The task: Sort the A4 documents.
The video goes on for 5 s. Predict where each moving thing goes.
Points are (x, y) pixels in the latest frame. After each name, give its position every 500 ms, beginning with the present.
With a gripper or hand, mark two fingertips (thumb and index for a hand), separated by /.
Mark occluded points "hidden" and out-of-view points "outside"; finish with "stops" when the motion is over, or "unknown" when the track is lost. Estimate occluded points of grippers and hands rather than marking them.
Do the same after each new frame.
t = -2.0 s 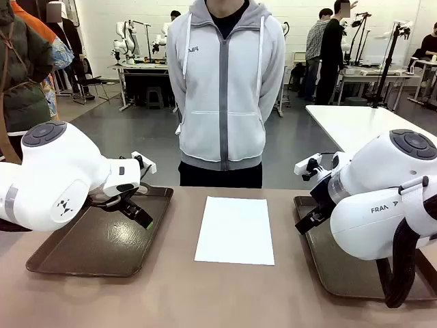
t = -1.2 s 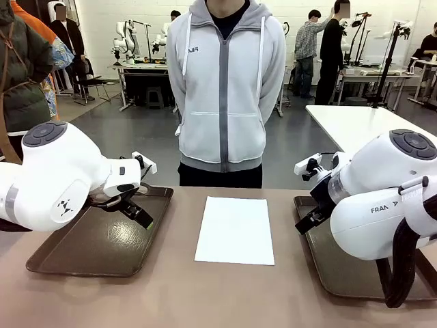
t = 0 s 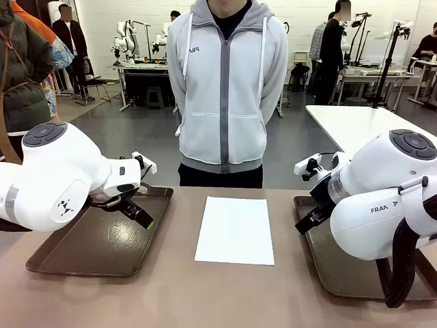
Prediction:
white A4 sheet: (236, 230) (236, 230) (236, 230) (236, 230) (236, 230) (236, 230) (236, 230) (234, 230) (233, 230) (234, 189) (238, 157)
hand on the left: outside outside outside outside outside (190, 166)/(185, 169) (218, 165)/(211, 166) (212, 202)/(201, 202) (205, 197)/(199, 195) (199, 172)/(195, 174) (209, 151)/(203, 152)
hand on the right: outside outside outside outside outside (276, 169)/(279, 172) (257, 160)/(261, 163) (255, 204)/(266, 206) (253, 203)/(265, 206) (262, 175)/(261, 184) (260, 155)/(265, 159)
robot's left gripper: (149, 225)/(127, 210) (139, 200)/(116, 188) (104, 176)/(83, 170) (73, 168)/(52, 164) (70, 181)/(51, 175) (71, 182)/(54, 177) stops
robot's right gripper: (323, 214)/(299, 229) (344, 184)/(318, 196) (377, 161)/(353, 168) (401, 156)/(378, 160) (398, 167)/(377, 170) (407, 169)/(385, 171) stops

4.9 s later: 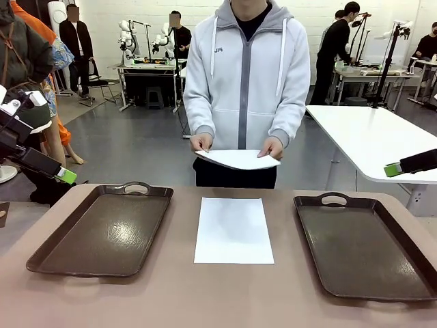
white A4 sheet: (238, 159) (239, 151) (243, 147) (244, 147) (243, 146) (241, 146) (239, 146) (232, 147) (230, 149) stops
hand on the left: (208, 151)/(201, 152) (214, 150)/(208, 151) (215, 146)/(210, 149) (204, 145)/(200, 150) (180, 151)/(170, 160) (155, 157)/(140, 170) (136, 162)/(117, 178) (135, 163)/(118, 179) (135, 165)/(118, 181) stops
hand on the right: (258, 156)/(266, 159) (267, 150)/(262, 157) (269, 142)/(261, 154) (270, 142)/(261, 154) (267, 144)/(264, 153) (264, 146)/(266, 153) (261, 148)/(267, 153) (255, 147)/(262, 152) stops
robot's left gripper: (72, 179)/(56, 174) (72, 179)/(56, 174) (72, 179)/(56, 174) (72, 179)/(56, 174) (72, 179)/(56, 174) (72, 179)/(56, 174) (73, 180)/(56, 175) (111, 179)/(92, 184) (158, 152)/(143, 164) (181, 134)/(170, 152) (197, 140)/(188, 162)

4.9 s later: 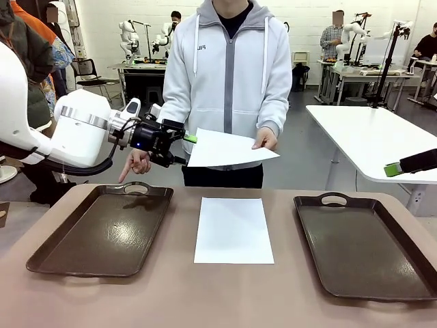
white A4 sheet: (228, 149) (227, 148) (227, 147) (227, 147) (227, 146) (227, 146) (226, 146) (228, 155) (228, 158) stops
robot's left gripper: (196, 140)/(186, 161) (202, 137)/(195, 161) (206, 137)/(201, 162) (205, 131)/(202, 159) (207, 138)/(205, 157) (209, 146)/(208, 151) stops

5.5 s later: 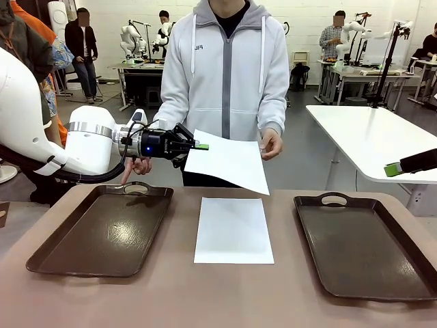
white A4 sheet: (227, 161) (215, 164) (196, 169) (168, 182) (145, 197) (135, 207) (125, 217) (119, 224) (117, 227) (114, 228) (113, 228)
hand on the right: (260, 148)/(262, 156) (260, 154)/(260, 160) (255, 164)/(258, 167) (254, 177)/(259, 179) (255, 185)/(260, 187) stops
robot's left gripper: (208, 148)/(208, 148) (208, 147)/(208, 147) (190, 147)/(190, 147) (155, 157)/(155, 157) (141, 175)/(141, 175) (125, 190)/(124, 190) (111, 200)/(111, 200) (108, 207)/(107, 207) (104, 214)/(104, 214) (99, 217)/(99, 217) (104, 213)/(95, 218)

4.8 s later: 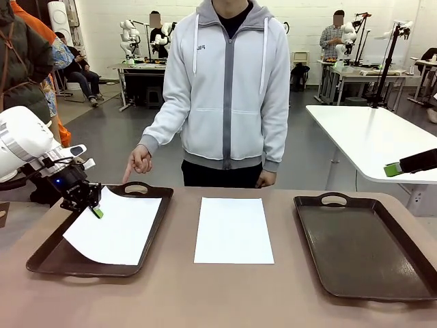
hand on the left: (139, 166)/(123, 183) (144, 163)/(128, 178) (164, 161)/(156, 165) (180, 173)/(179, 176) (181, 180)/(178, 185) (181, 178)/(179, 182) stops
robot's left gripper: (103, 215)/(96, 219) (104, 209)/(87, 217) (101, 200)/(76, 210) (105, 195)/(80, 207) (108, 195)/(83, 208) (107, 195)/(82, 208) (107, 195)/(82, 208) (107, 195)/(82, 208) (110, 173)/(86, 178) (83, 130)/(62, 135) (93, 136)/(82, 135)

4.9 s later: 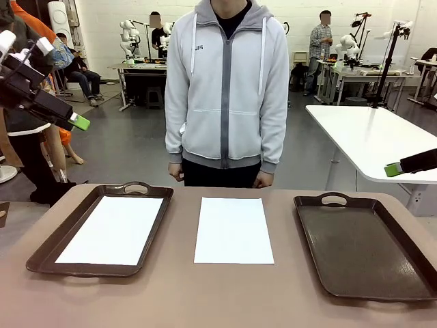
white A4 sheet: (233, 230) (233, 230) (233, 230) (233, 230) (233, 230) (232, 230) (228, 220) (221, 204) (214, 188) (215, 181) (223, 180)
hand on the left: (183, 178)/(180, 181) (184, 180)/(180, 182) (185, 181)/(180, 183) (185, 179)/(181, 181) (189, 170)/(184, 172) (199, 192)/(191, 194) (201, 194)/(192, 197) (198, 182)/(189, 186) (194, 171)/(186, 176) (197, 167)/(190, 171) (203, 167)/(196, 171)
hand on the right: (254, 186)/(258, 187) (255, 187)/(259, 188) (257, 187)/(261, 188) (261, 184)/(265, 185) (264, 175)/(270, 178) (258, 189)/(266, 195) (253, 189)/(261, 196) (248, 180)/(256, 186) (243, 172)/(250, 176) (245, 168)/(253, 171) (251, 167)/(259, 170)
robot's left gripper: (88, 129)/(76, 130) (95, 146)/(84, 141) stops

